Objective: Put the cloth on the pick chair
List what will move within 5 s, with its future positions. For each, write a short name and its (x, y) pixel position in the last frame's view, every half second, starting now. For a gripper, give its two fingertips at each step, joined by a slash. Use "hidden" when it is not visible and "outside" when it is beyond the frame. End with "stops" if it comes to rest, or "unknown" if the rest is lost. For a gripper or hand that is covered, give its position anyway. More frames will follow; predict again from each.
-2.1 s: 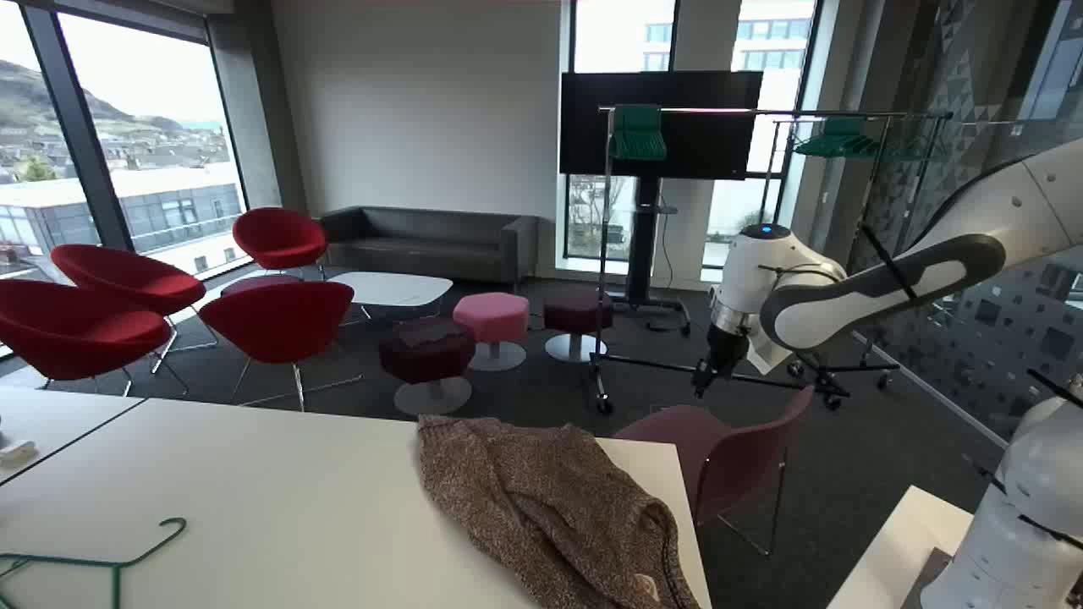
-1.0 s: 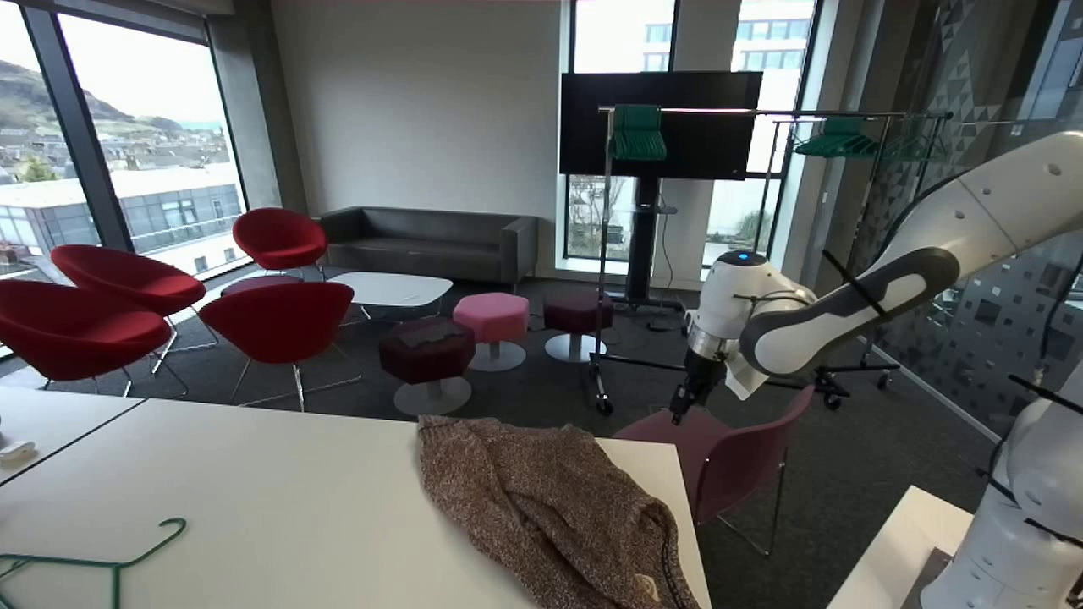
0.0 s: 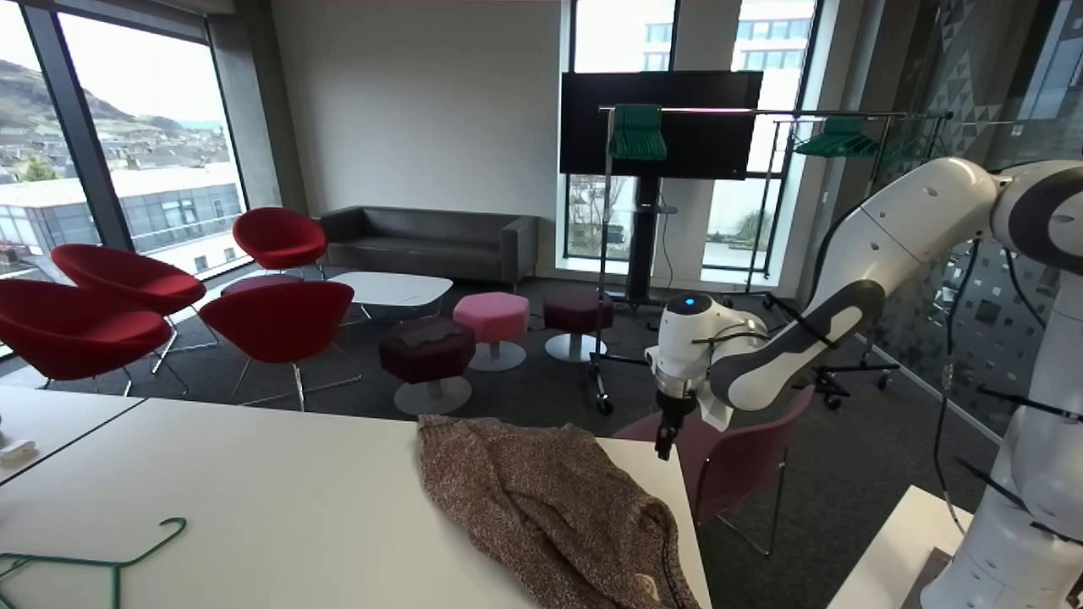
gripper: (676, 426)/(662, 456) (676, 440)/(666, 472) (667, 472)/(663, 511) (659, 462)/(657, 501) (658, 477)/(656, 515) (655, 490)/(653, 520) (656, 509)/(654, 516) (650, 496)/(650, 498) (646, 432)/(645, 434) (647, 402)/(646, 403) (644, 420)/(642, 421)

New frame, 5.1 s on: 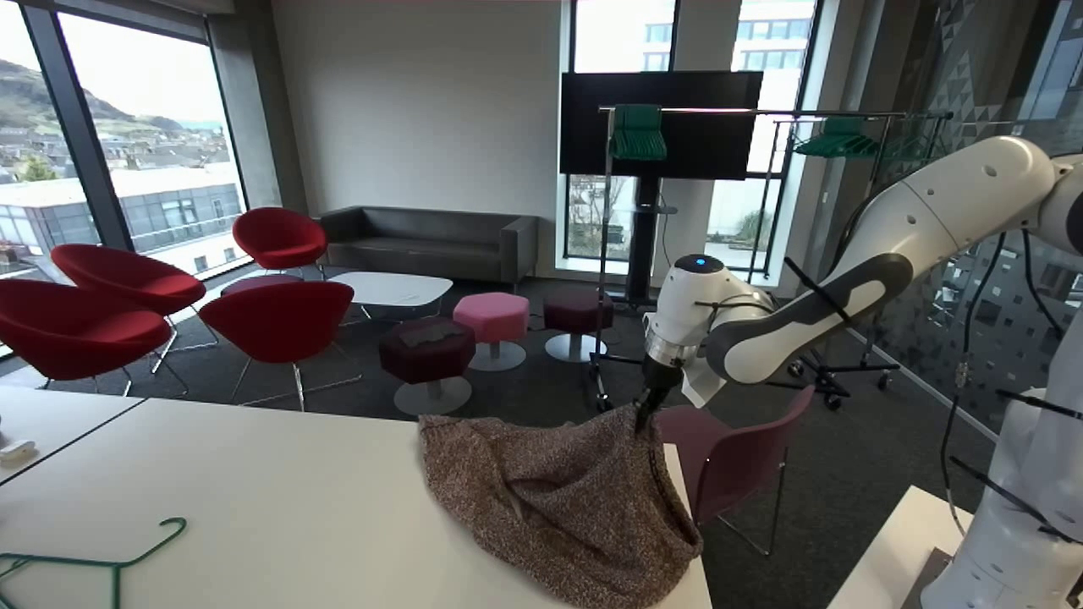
brown knitted sweater: (574, 504) (575, 504) (572, 486) (596, 445) (631, 405) (660, 369) (671, 363) (681, 378) (685, 381) (684, 368) (691, 367)
gripper: (644, 420)/(642, 421) (646, 424)/(645, 425) (644, 387)/(642, 388) (660, 312)/(658, 313) (672, 276)/(670, 276) (694, 227)/(692, 227) (693, 224)/(691, 224) (702, 245)/(700, 245) (713, 253)/(711, 253) (705, 239)/(703, 239) (726, 214)/(724, 214)

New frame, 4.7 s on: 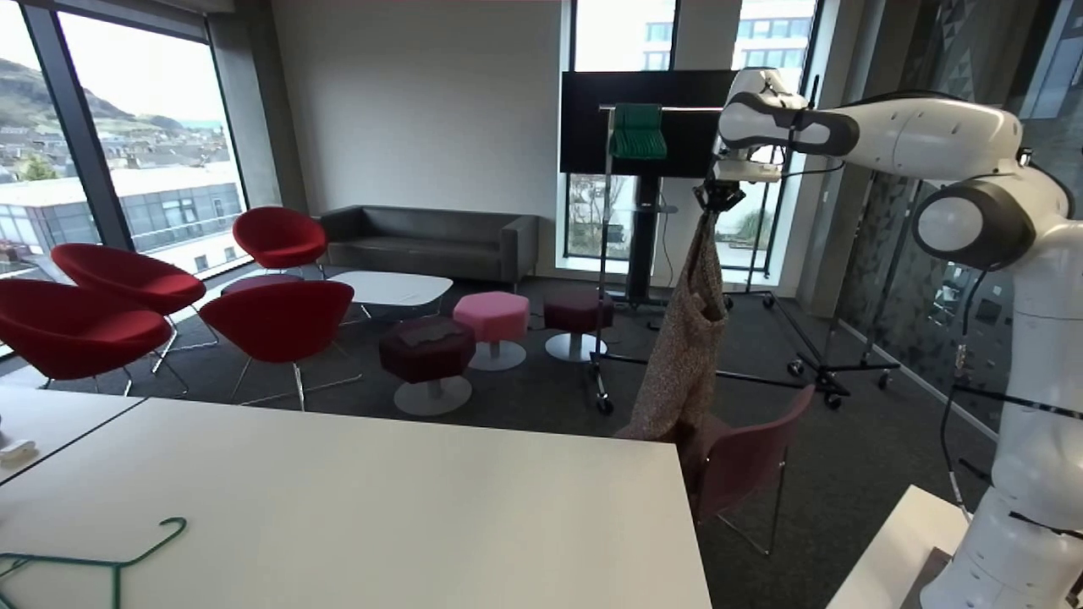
brown knitted sweater: (684, 364) (695, 368) (706, 376) (706, 408) (707, 419) (709, 429) (719, 434) (731, 437) (738, 445) (743, 452) (746, 456)
gripper: (710, 226)/(708, 226) (728, 218)/(726, 218) (725, 230)/(724, 230) (732, 286)/(730, 286) (733, 301)/(731, 301) (728, 323)/(727, 323) (759, 338)/(757, 339) (802, 338)/(800, 338) (824, 363)/(822, 364) (859, 420)/(857, 421) (876, 449)/(873, 449)

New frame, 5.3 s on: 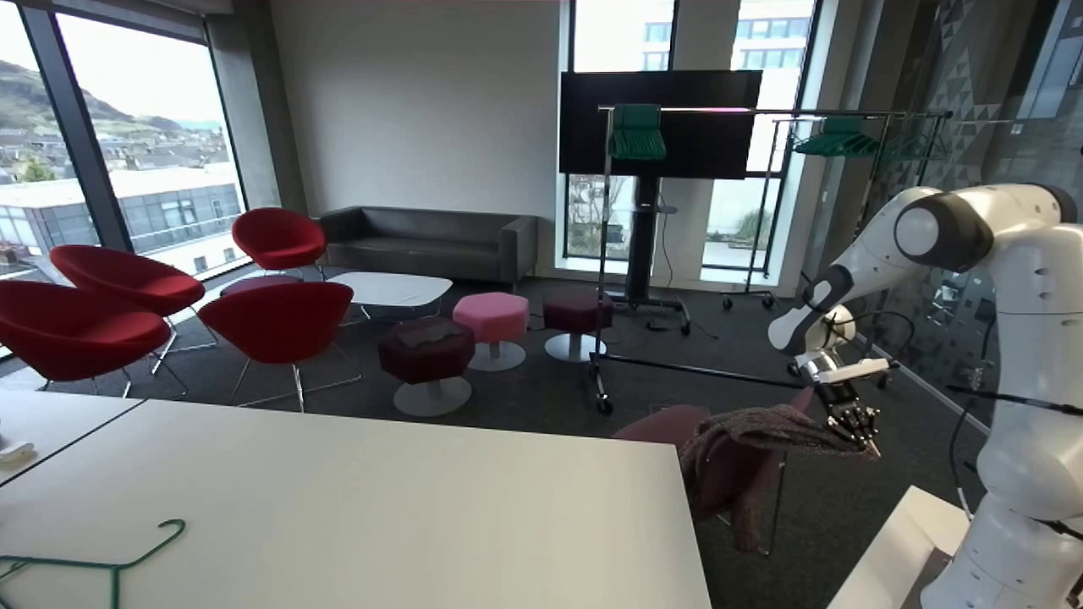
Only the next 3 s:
gripper: (878, 457)/(876, 457) (872, 460)/(869, 460) (878, 456)/(856, 459) (883, 446)/(842, 451) (876, 433)/(836, 437) (850, 362)/(812, 363) (805, 295)/(771, 295)

